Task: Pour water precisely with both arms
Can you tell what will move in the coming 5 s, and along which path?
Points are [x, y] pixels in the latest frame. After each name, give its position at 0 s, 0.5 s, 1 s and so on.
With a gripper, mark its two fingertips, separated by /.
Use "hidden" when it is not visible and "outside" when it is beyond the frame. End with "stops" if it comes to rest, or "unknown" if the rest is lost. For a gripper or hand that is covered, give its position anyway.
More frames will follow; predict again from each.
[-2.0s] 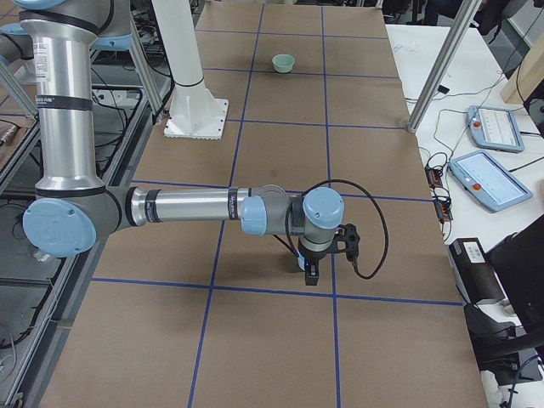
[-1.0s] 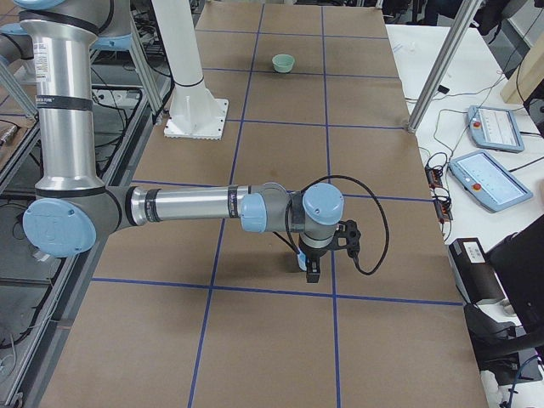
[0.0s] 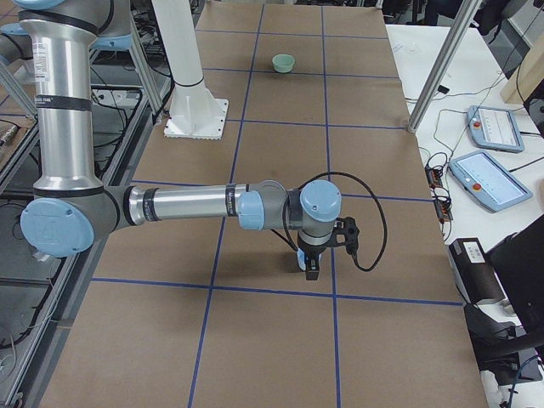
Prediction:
pale green bowl: [283, 63] [283, 63] [283, 63] [283, 63] [283, 63] [283, 63] [286, 63] [292, 61] [298, 65] [304, 96] [306, 110]
robot's left gripper: [310, 1]/[308, 6] [300, 26]/[299, 31] [286, 44]/[286, 49] [284, 47]/[284, 53] [283, 51]/[283, 58] [281, 56]/[281, 62] [280, 62]/[280, 62] [281, 53]/[281, 53] [292, 60]/[292, 61] [297, 93]/[297, 93] [301, 108]/[301, 109]

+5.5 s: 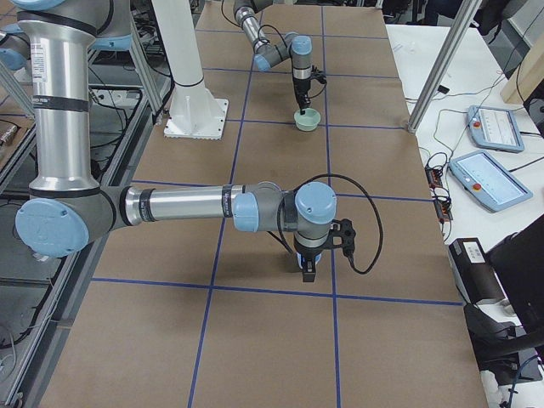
robot's left gripper: [301, 114]/[302, 115] [302, 105]/[308, 112] [308, 71]/[315, 78] [304, 57]/[312, 64] stops
robot's right gripper: [305, 245]/[307, 275] [314, 238]/[317, 267] [312, 228]/[315, 257] [289, 237]/[284, 266] [287, 235]/[281, 261] [284, 234]/[279, 258] [285, 241]/[279, 263] [292, 250]/[286, 271] [299, 250]/[294, 270] [303, 247]/[298, 268] [305, 249]/[300, 269]

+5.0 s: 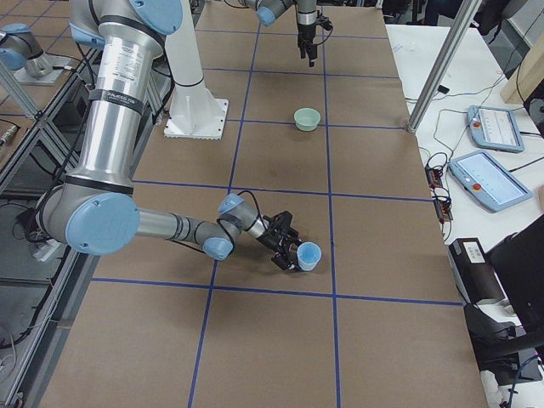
light blue cup: [309, 257] [309, 256] [311, 256] [314, 256] [316, 257] [331, 228] [350, 193] [359, 163] [345, 145] [330, 127] [317, 118]
robot's left gripper: [302, 60]/[310, 68] [303, 60]/[310, 68] [303, 60]/[310, 68] [303, 60]/[310, 67] [303, 60]/[310, 67] [303, 60]/[310, 68] [304, 59]/[311, 67] [306, 54]/[312, 62] [310, 48]/[314, 56] stops
robot's right gripper: [305, 249]/[300, 269] [307, 247]/[302, 267] [310, 250]/[305, 270] [310, 254]/[305, 275] [316, 254]/[312, 270] [332, 246]/[332, 263] [349, 204]/[356, 220] [351, 158]/[363, 171] [332, 141]/[343, 152] [325, 128]/[335, 139] [310, 113]/[321, 120]

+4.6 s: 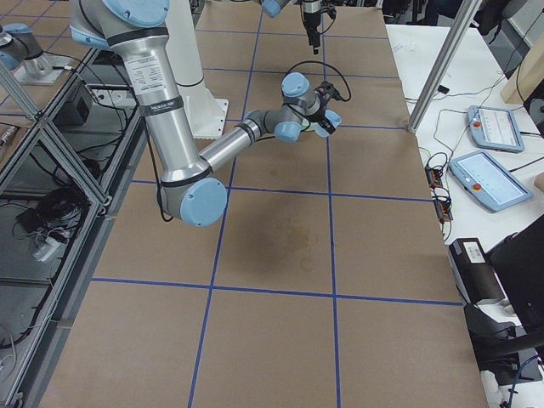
light blue cup: [327, 123] [314, 117] [301, 110] [301, 109] [301, 109] [301, 110] [298, 112] [297, 113] [298, 112] [299, 111] [311, 119]
robot's right gripper: [322, 123]/[332, 133] [307, 110]/[318, 117] [297, 106]/[308, 112] [296, 103]/[307, 110] [297, 108]/[307, 116] [296, 108]/[306, 116] [293, 114]/[303, 121] [290, 112]/[301, 119] [290, 112]/[301, 119] [292, 110]/[304, 117] [300, 104]/[313, 110]

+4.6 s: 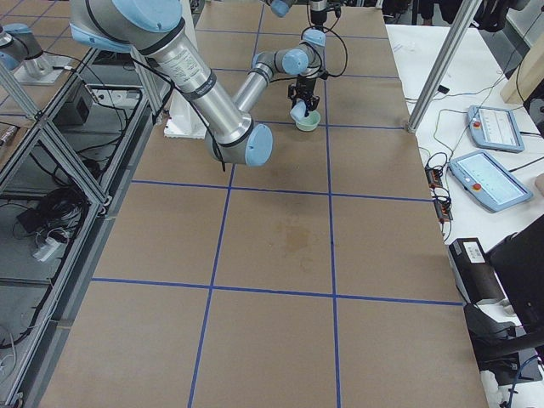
light blue cup: [299, 110] [314, 121] [330, 132] [338, 146] [320, 172] [304, 187] [288, 192] [273, 196] stops
robot's right gripper: [293, 110]/[305, 116] [305, 103]/[318, 109] [327, 120]/[338, 127] [340, 147]/[343, 158] [327, 181]/[322, 192] [304, 187]/[297, 199] [288, 193]/[281, 206] [278, 194]/[272, 207] [275, 196]/[269, 209] [274, 192]/[267, 209] [268, 191]/[261, 207]

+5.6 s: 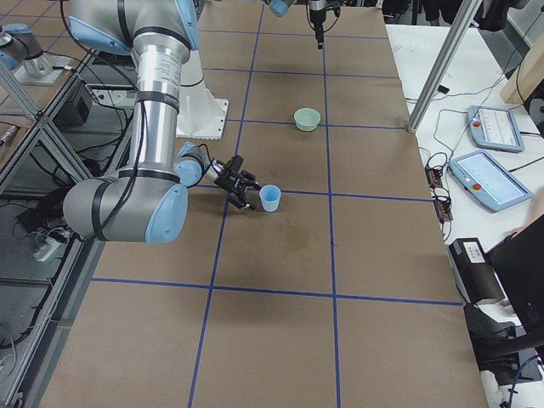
robot's left gripper: [317, 40]/[319, 50] [317, 40]/[319, 49] [317, 40]/[319, 49] [317, 40]/[319, 49] [317, 41]/[320, 49] [313, 54]/[316, 62] [308, 82]/[313, 89] [304, 100]/[308, 109] [301, 106]/[304, 115] [302, 114]/[303, 116] [305, 112]/[306, 112]
robot's right gripper: [262, 192]/[256, 208] [256, 184]/[248, 199] [249, 163]/[240, 176] [259, 146]/[250, 157] [282, 135]/[276, 144] [317, 136]/[317, 145] [345, 160]/[353, 176] [354, 182]/[364, 205] [352, 189]/[362, 214] stops

